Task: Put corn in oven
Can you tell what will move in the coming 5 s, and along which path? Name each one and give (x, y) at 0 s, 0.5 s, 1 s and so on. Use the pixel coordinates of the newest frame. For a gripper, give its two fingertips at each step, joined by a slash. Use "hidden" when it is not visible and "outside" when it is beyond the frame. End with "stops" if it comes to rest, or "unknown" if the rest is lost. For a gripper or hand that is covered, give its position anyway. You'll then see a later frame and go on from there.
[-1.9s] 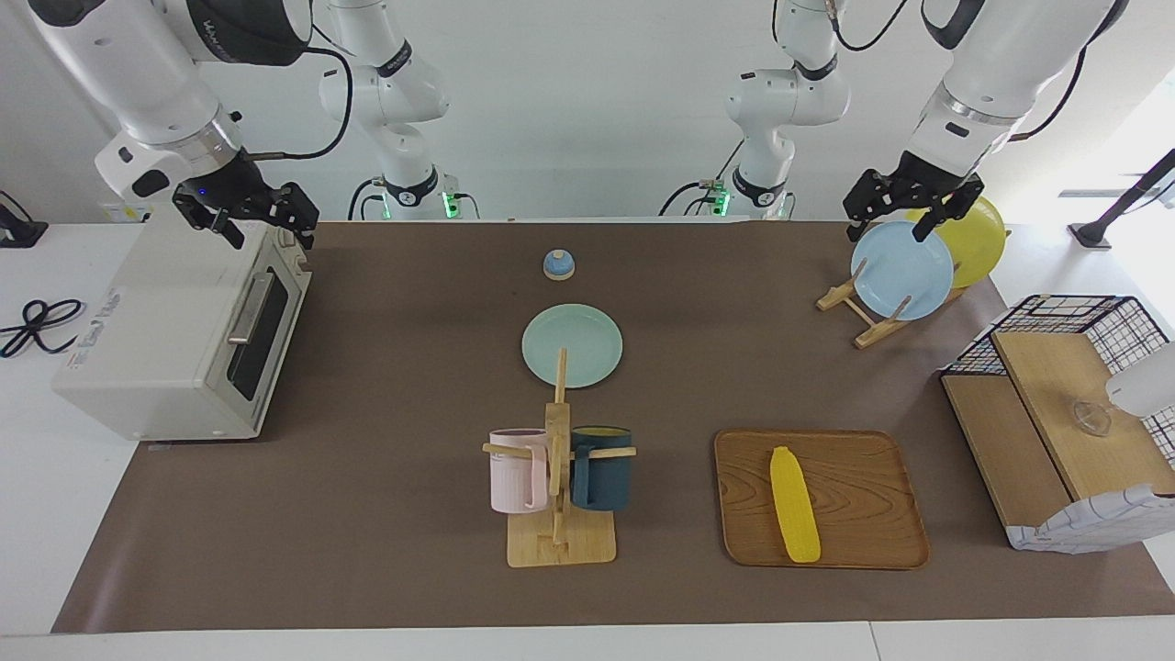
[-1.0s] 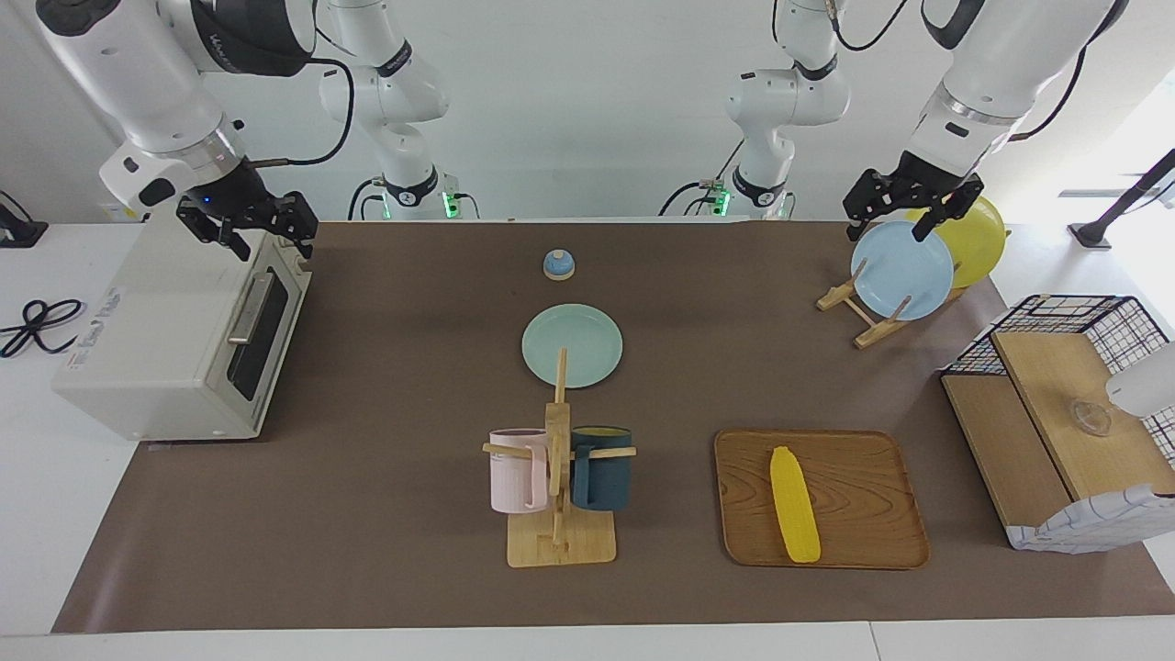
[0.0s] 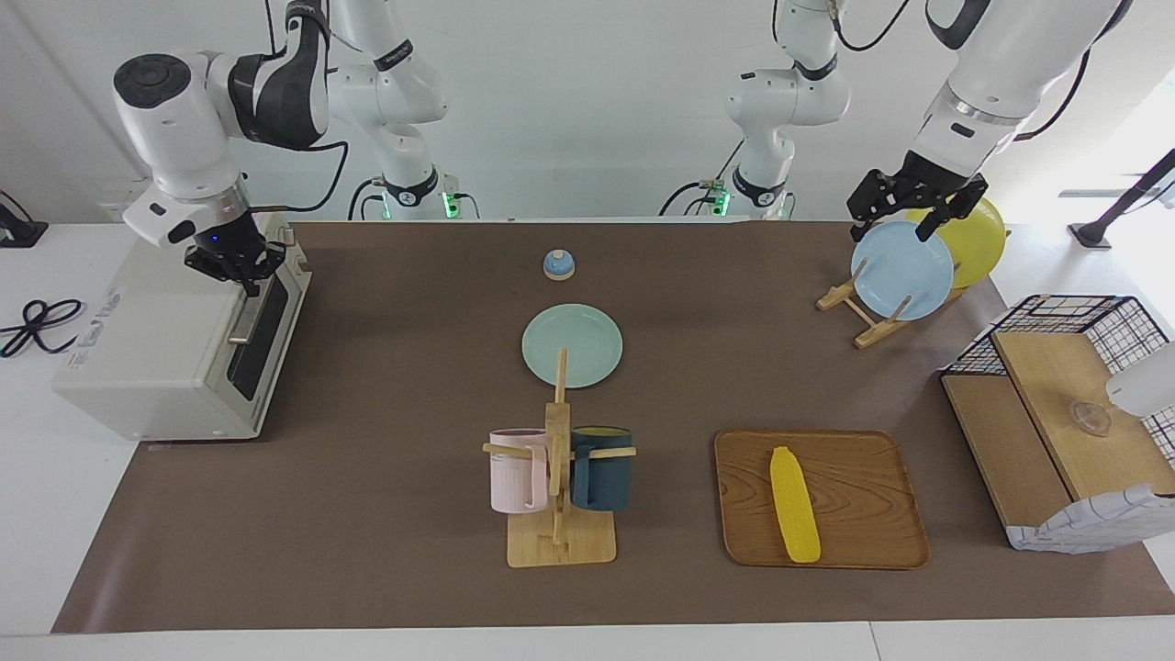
oven door with glass window: (262, 332) (262, 332) (263, 332) (266, 332) (273, 333) (283, 335) (297, 342) (310, 351) (317, 358) stops
robot's left gripper: (860, 237)/(921, 235) (860, 237)/(921, 235) (862, 234)/(923, 232) (863, 228)/(925, 227) (867, 216)/(930, 215) (869, 209)/(932, 208) (872, 199)/(936, 198) (872, 191)/(936, 190) (873, 195)/(936, 194) (854, 276)/(915, 275) (799, 377)/(856, 380)
robot's right gripper: (252, 292)/(253, 292) (251, 297)/(252, 297) (254, 302)/(255, 302) (262, 303)/(263, 303) (286, 308)/(287, 308) (311, 316)/(312, 316) (334, 330)/(334, 330) (358, 348)/(358, 348) (370, 362)/(370, 361) (374, 372)/(375, 372) (375, 375)/(375, 375)

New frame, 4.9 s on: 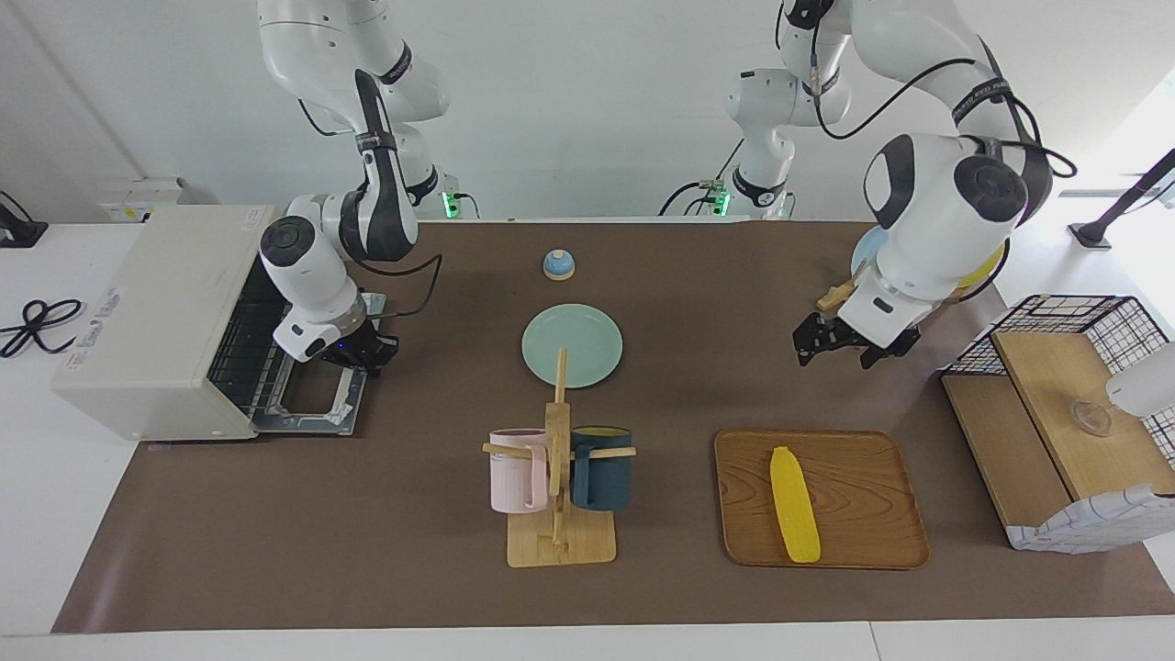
yellow corn cob: (795, 503) (795, 503) (795, 503) (795, 503) (795, 503) (795, 503) (779, 460) (706, 361) (612, 323) (578, 334) (573, 339)
robot's left gripper: (808, 362)/(866, 363) (776, 433)/(833, 437) (782, 484)/(838, 486) (782, 506)/(837, 507) (781, 518)/(836, 519) (781, 528)/(814, 529) (786, 497)/(819, 497) (674, 357)/(706, 356) (583, 330)/(612, 331) (557, 350)/(585, 352) (555, 350)/(584, 352)
robot's right gripper: (375, 374)/(375, 374) (382, 369)/(382, 369) (364, 322)/(365, 322) (300, 259)/(348, 257) (273, 237)/(338, 235) stops

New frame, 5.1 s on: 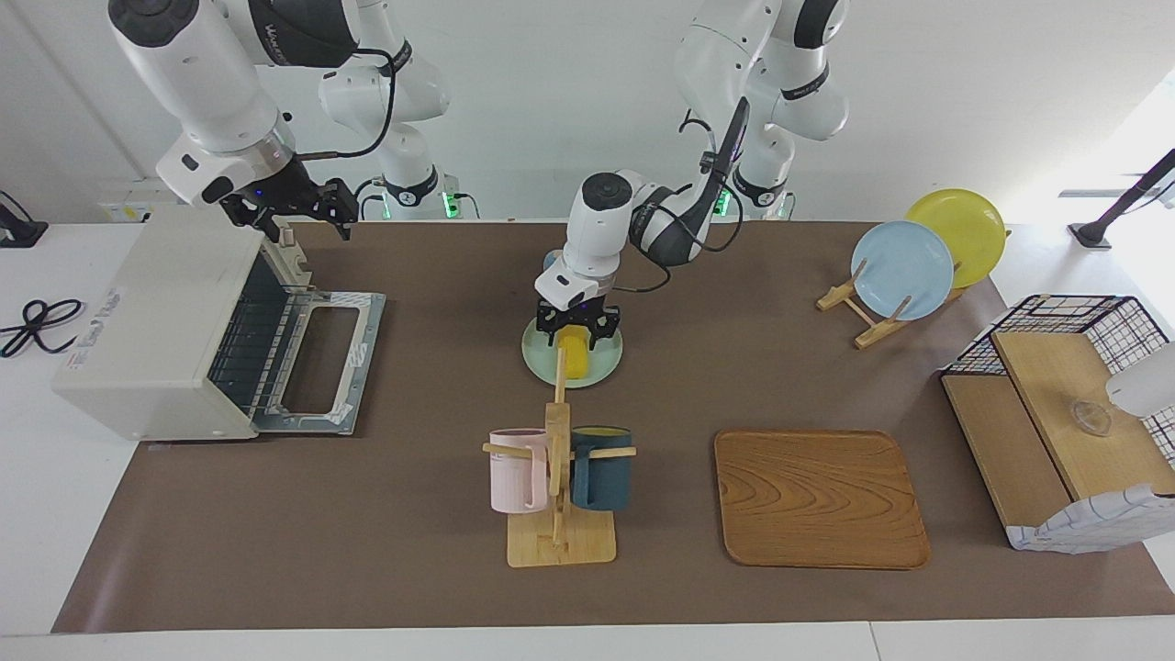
robot's left gripper: (551, 349)/(588, 352) (556, 344)/(605, 347) (635, 309)/(690, 311) (785, 274)/(844, 276) (830, 251)/(891, 252) (835, 235)/(897, 234) (837, 241)/(900, 241) stops
robot's right gripper: (278, 237)/(343, 235) (279, 237)/(344, 235) (293, 236)/(358, 232) (390, 232)/(455, 229) (547, 272)/(605, 275) (609, 326)/(657, 327) (612, 343)/(625, 343) (607, 339)/(620, 338) (610, 340)/(623, 339) (616, 335)/(618, 334) (612, 331)/(613, 331)

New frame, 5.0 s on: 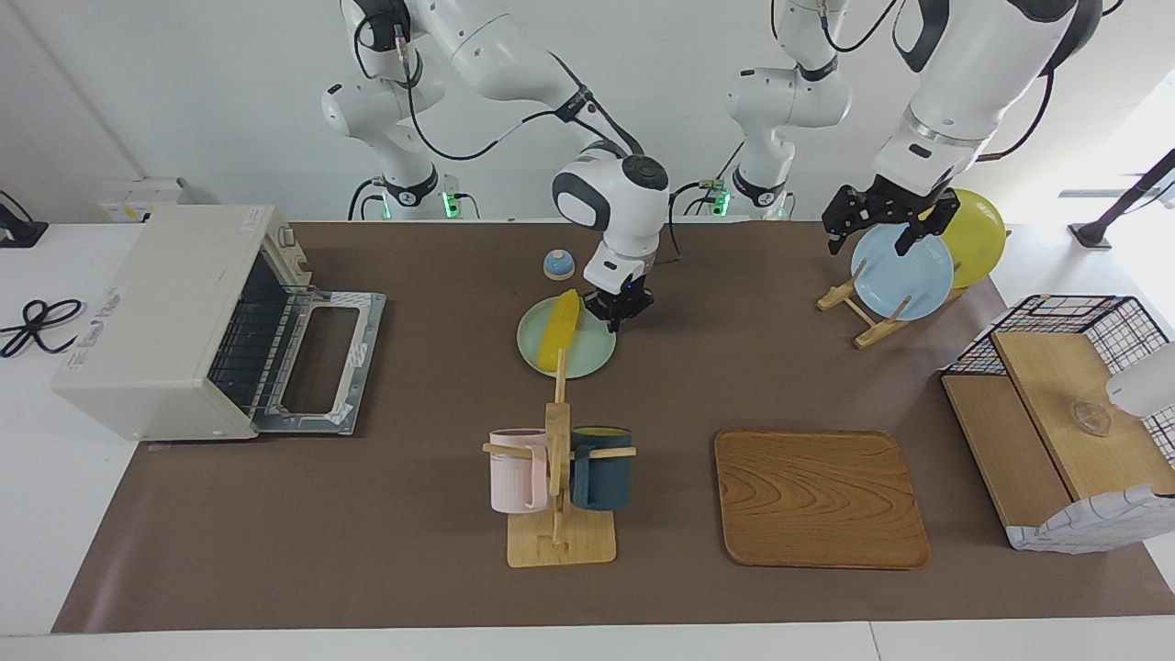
yellow corn cob: (558, 330) (539, 334) (493, 338) (444, 336) (375, 338) (302, 343) (270, 339) (249, 339) stops
pale green plate: (566, 336) (547, 340) (504, 342) (456, 340) (383, 339) (309, 343) (277, 339) (254, 339) stops
robot's right gripper: (612, 331)/(613, 331) (592, 332)/(594, 332) (558, 336)/(560, 336) (510, 330)/(512, 330) (438, 334)/(440, 334) (364, 338)/(366, 339) (331, 332)/(333, 333) (301, 334)/(303, 334) (290, 332)/(314, 334) (292, 335)/(317, 336) (334, 340)/(344, 340)

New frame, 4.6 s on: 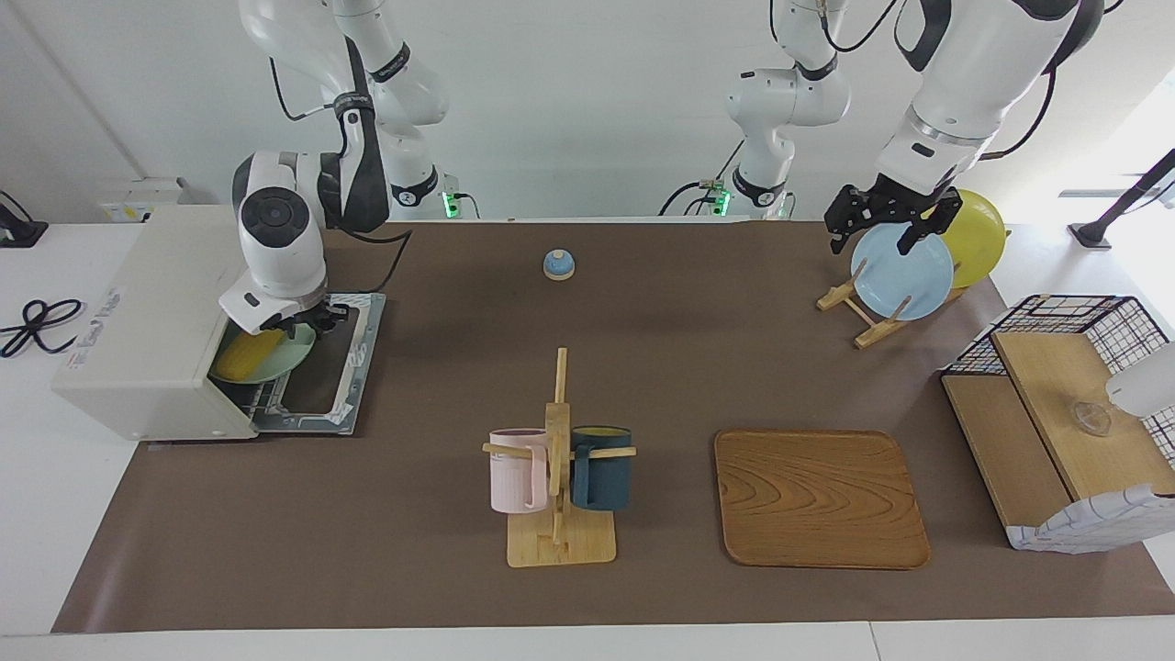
yellow corn cob: (257, 338) (257, 338) (257, 338) (257, 338) (257, 338) (253, 336) (243, 332) (231, 329) hidden hidden hidden
pale green plate: (262, 338) (264, 338) (264, 338) (264, 338) (264, 338) (259, 336) (245, 332) (226, 330) hidden hidden hidden
oven door with glass window: (321, 362) (321, 362) (321, 362) (321, 362) (321, 362) (317, 358) (305, 348) (280, 335) (264, 332) stops
robot's right gripper: (293, 336)/(318, 337) (357, 338)/(359, 338) (398, 337)/(399, 337) (397, 331)/(397, 331) (382, 329)/(382, 330) (380, 326)/(381, 326) (358, 313)/(358, 313) (297, 296)/(297, 296) (252, 288)/(252, 288) stops

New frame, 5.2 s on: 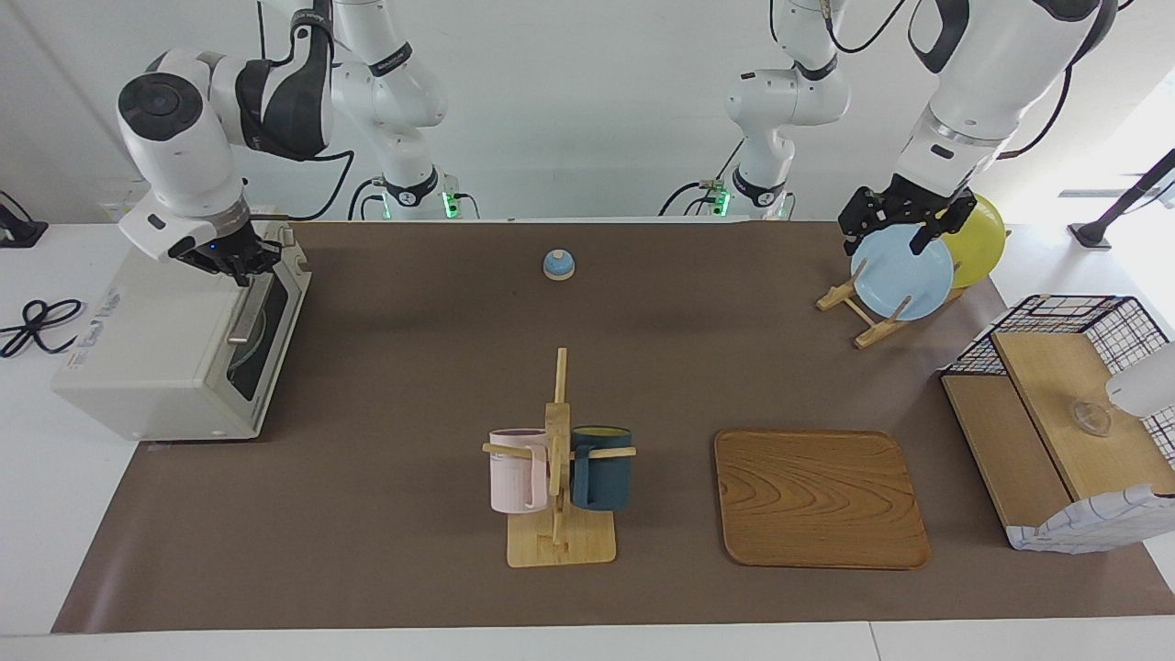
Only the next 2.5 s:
robot's right gripper: (242, 280)/(242, 280) (241, 248)/(247, 248) (214, 212)/(272, 210) (242, 212)/(311, 207) (244, 213)/(312, 210) (238, 220)/(306, 219)

